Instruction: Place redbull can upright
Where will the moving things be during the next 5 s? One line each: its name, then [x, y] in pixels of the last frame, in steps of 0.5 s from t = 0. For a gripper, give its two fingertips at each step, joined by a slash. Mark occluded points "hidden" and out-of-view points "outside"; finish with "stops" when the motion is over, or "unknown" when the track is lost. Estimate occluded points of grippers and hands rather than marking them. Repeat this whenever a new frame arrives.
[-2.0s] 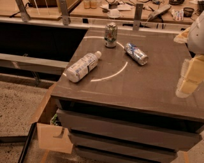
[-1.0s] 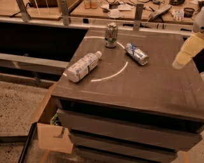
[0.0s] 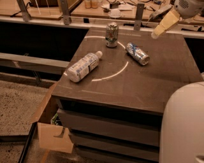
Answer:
silver and blue Red Bull can: [136, 54] [136, 54] [136, 54] [136, 54] [136, 54] [136, 54] [136, 54] [140, 51] [144, 49] [158, 31] [166, 16]
robot gripper with yellow fingers: [154, 36]/[186, 21] [146, 40]/[177, 24] [137, 43]/[168, 28] [130, 46]/[161, 31] [127, 48]/[157, 34] [124, 50]/[153, 38] [121, 52]/[147, 42] [127, 49]/[145, 42] [134, 45]/[143, 41] [146, 29]/[155, 25] [151, 17]/[160, 12]

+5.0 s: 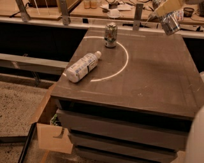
silver and blue Red Bull can: [166, 16] [157, 18] [155, 18] [146, 25] [141, 32] [135, 39] [131, 44] [129, 47] [126, 50] [125, 51] [126, 55]
robot gripper with yellow fingers: [151, 17]/[160, 12] [148, 15]/[155, 11] [147, 15]/[153, 11] [139, 20]/[145, 15] [134, 28]/[140, 22] [130, 35]/[135, 28] [125, 40]/[131, 33] [124, 44]/[130, 37] [121, 46]/[128, 39] [118, 49]/[129, 40] [114, 56]/[134, 39]

